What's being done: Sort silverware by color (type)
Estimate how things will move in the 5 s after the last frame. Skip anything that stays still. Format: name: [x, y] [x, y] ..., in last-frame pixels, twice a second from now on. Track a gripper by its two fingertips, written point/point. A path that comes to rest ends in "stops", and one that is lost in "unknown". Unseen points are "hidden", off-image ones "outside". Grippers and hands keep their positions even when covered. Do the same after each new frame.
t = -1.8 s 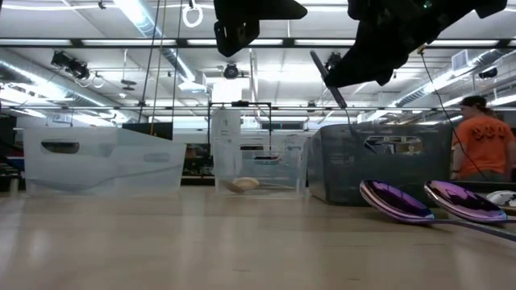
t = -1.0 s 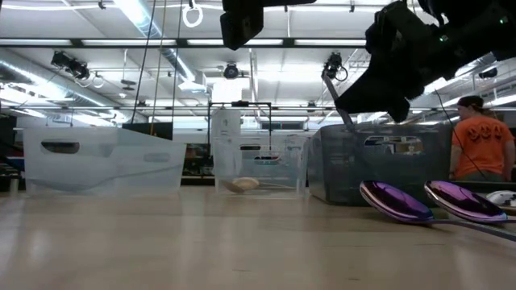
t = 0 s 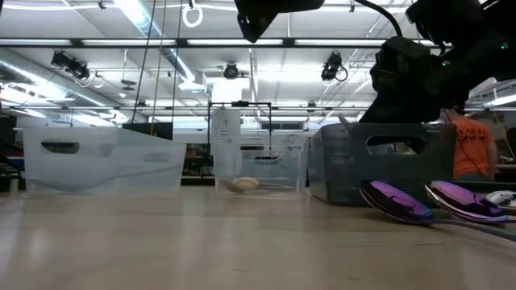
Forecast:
robot's left gripper: outside outside outside [360, 65]/[356, 54] [382, 102]/[375, 99] [411, 111]/[405, 113] [409, 164]/[410, 166] [411, 170]/[410, 176] [406, 164]/[407, 171] [415, 127]/[417, 129] [503, 86]/outside
robot's right gripper: [349, 135]/[353, 143] [349, 129]/[354, 145] [355, 102]/[358, 119] [373, 108]/[376, 123] [374, 72]/[375, 88] [411, 46]/[403, 72] [449, 5]/[431, 41] outside/[437, 30] [434, 19]/[418, 47] [431, 48]/[421, 69] [425, 59]/[416, 77]

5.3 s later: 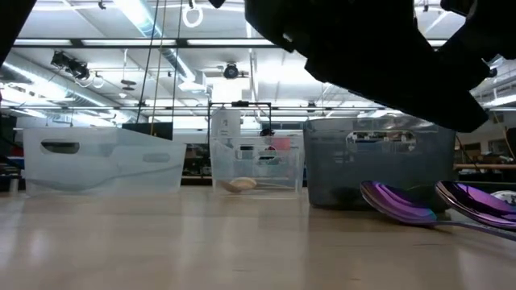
iridescent purple spoon: [427, 213] [427, 213] [427, 213] [427, 213] [427, 213] [427, 213] [426, 214] [426, 214] [421, 215] [405, 218] [385, 222]
robot's left gripper: [474, 123]/[484, 123] [427, 181]/[430, 192] [452, 148]/[456, 158] [466, 186]/[461, 210] [505, 198]/[495, 213] [501, 201]/[481, 220] [485, 204]/[461, 219] [479, 236]/[454, 252] [463, 237]/[439, 250] [429, 253]/[424, 255] [396, 242]/[395, 242]

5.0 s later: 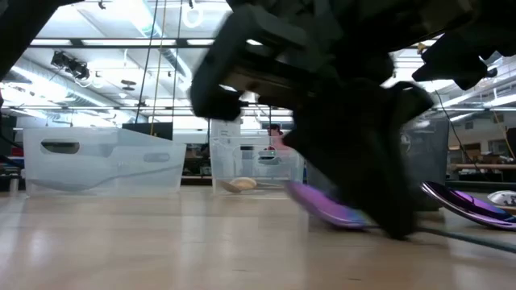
iridescent purple spoon: [385, 222] [339, 188] [283, 172] [227, 155] [231, 119] [235, 84] [246, 69] [245, 74] [211, 87] [169, 101] [141, 123]
robot's left gripper: [396, 242]/[395, 242] [315, 191]/[314, 191] [258, 168]/[257, 168] [209, 148]/[208, 148] [212, 98]/[211, 98] [220, 70]/[220, 71] [242, 67]/[242, 67] [241, 91]/[241, 91] [206, 87]/[206, 87] [170, 104]/[170, 104] [146, 125]/[147, 125]

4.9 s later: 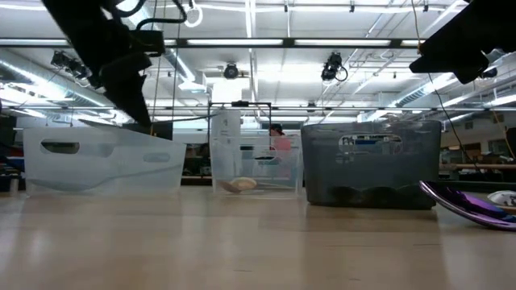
iridescent purple spoon: [146, 122] [123, 135] [110, 145] [106, 163] [105, 174] stops
robot's left gripper: [150, 124]/[150, 125] [122, 142]/[122, 142] [114, 144]/[114, 144] [107, 150]/[107, 150] [105, 153]/[114, 152] [143, 113]/[150, 110] [190, 91]/[194, 83] [230, 90]/[233, 82] [289, 75]/[293, 69] [313, 60]/[315, 55] [317, 56]/[319, 49]
robot's right gripper: [418, 53]/[409, 71] [418, 54]/[409, 71] [418, 54]/[409, 71] [414, 56]/[406, 72] [411, 56]/[404, 72] [411, 56]/[404, 72] [413, 57]/[404, 73] [413, 69]/[404, 87] [439, 98]/[427, 117] [451, 92]/[438, 114] [503, 81]/[479, 111]

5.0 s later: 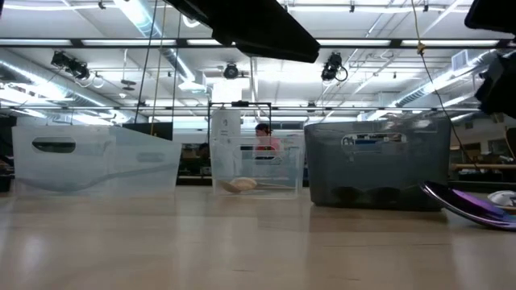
gold spoon: [508, 209] [508, 209] [508, 209] [507, 209] [506, 209] [496, 187] [472, 123] [441, 64] [415, 38] [396, 29] [381, 28]
robot's left gripper: [317, 56]/[319, 49] [317, 62]/[320, 56] [313, 68]/[317, 65] [314, 69]/[318, 67] [317, 59]/[319, 56] [319, 49]/[322, 43] [322, 52]/[327, 39] [341, 11]/outside [344, 3]/outside outside outside
robot's right gripper: [503, 81]/[479, 111] outside/[514, 160] outside outside outside outside [503, 133]/[503, 133] [428, 56]/[428, 57] [384, 19]/[383, 21] outside outside

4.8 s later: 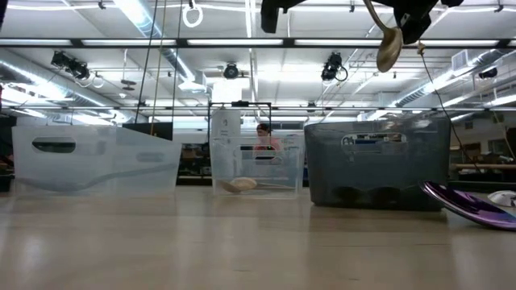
gold spoon: [383, 28] [379, 27] [367, 36] [343, 60] [318, 84] [296, 102] [272, 120] [251, 141] [246, 148] [253, 176] [253, 176]
robot's left gripper: outside outside outside outside [332, 53]/[332, 53] [317, 77]/[317, 76] [297, 102]/[297, 101] [278, 129]/[279, 128] [275, 134]/[276, 133] [269, 139]/[276, 131] [309, 92]/[314, 80]
robot's right gripper: outside outside outside outside [356, 24]/[354, 43] [361, 32]/[357, 53] [364, 34]/[360, 57] [364, 34]/[360, 57] [366, 34]/[361, 57] [366, 36]/[362, 60] [384, 50]/[377, 72]

